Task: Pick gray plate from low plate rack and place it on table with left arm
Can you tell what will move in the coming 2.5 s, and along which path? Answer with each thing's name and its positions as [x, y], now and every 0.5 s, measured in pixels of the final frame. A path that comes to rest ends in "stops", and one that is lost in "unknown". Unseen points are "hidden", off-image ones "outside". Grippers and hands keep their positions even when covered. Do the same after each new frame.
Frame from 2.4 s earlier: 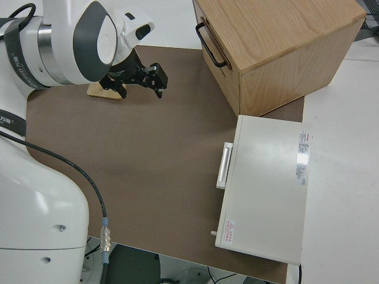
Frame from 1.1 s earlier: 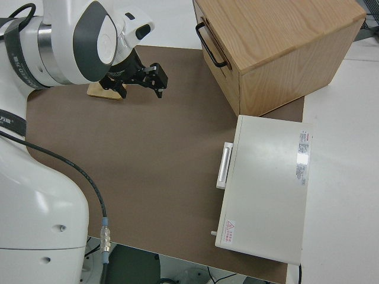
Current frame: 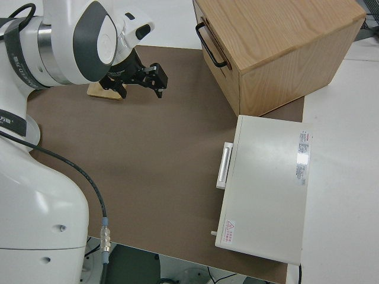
gray plate: [22, 133] [25, 138] [27, 144] stops

